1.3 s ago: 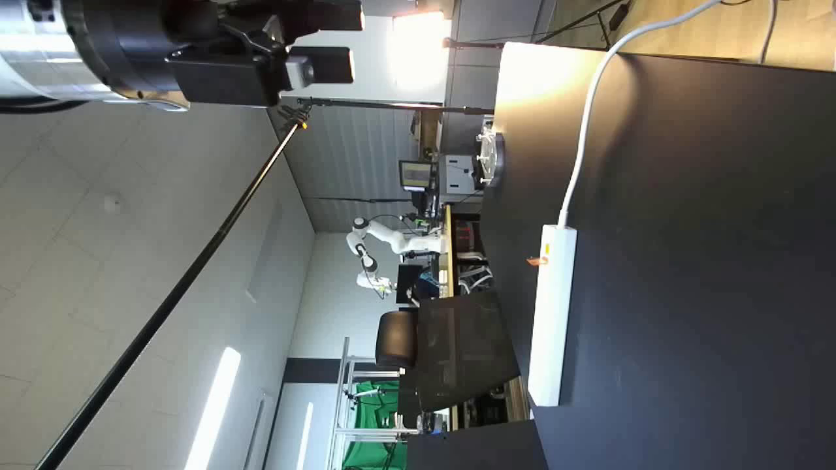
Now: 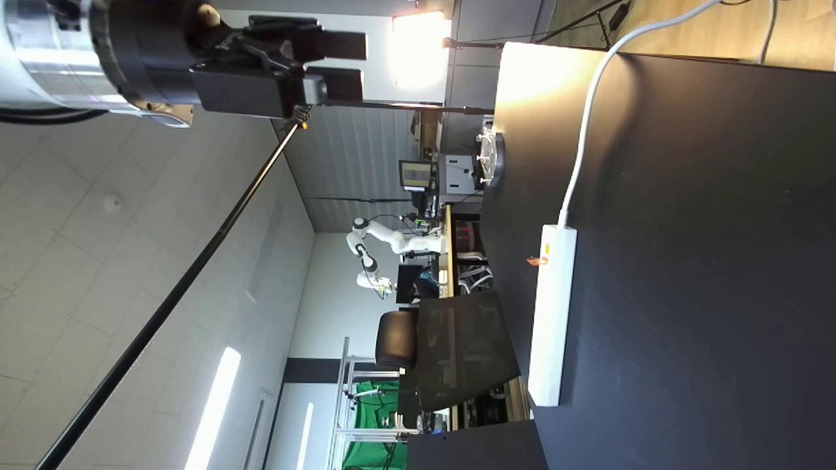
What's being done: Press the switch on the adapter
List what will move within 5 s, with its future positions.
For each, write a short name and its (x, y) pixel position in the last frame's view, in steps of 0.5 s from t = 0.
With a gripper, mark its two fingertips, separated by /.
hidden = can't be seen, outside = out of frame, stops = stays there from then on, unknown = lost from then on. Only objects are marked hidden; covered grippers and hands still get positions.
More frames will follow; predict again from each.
black robot gripper: (366, 46)/(362, 85) (432, 147)/(429, 157) (478, 195)/(475, 197) (486, 209)/(483, 211) (486, 210)/(483, 211) (487, 225)/(484, 226) (491, 242)/(489, 243) (506, 254)/(504, 255) (509, 246)/(507, 248) (522, 242)/(520, 244) (527, 244)/(526, 246)

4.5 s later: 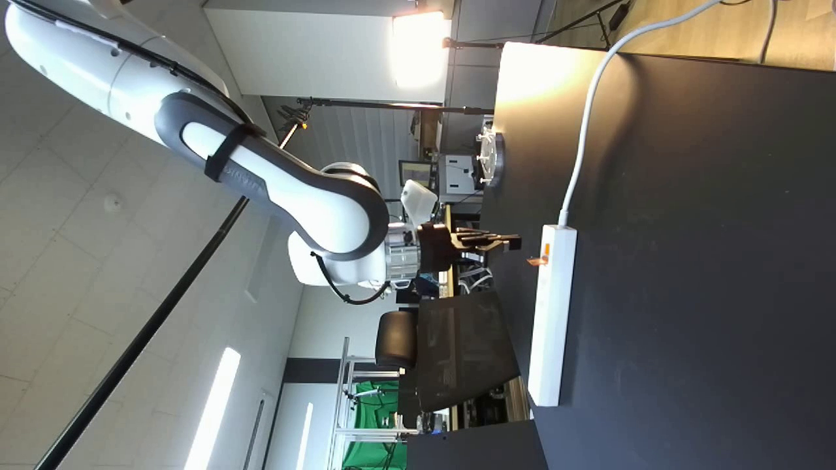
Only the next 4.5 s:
black robot gripper: (521, 242)/(520, 244) (527, 243)/(526, 245) (533, 245)/(532, 247) (539, 248)/(537, 249) (545, 250)/(544, 251) (548, 251)/(547, 253) (548, 251)/(546, 252) (546, 248)/(545, 249) (544, 242)/(543, 244) (542, 237)/(541, 240)

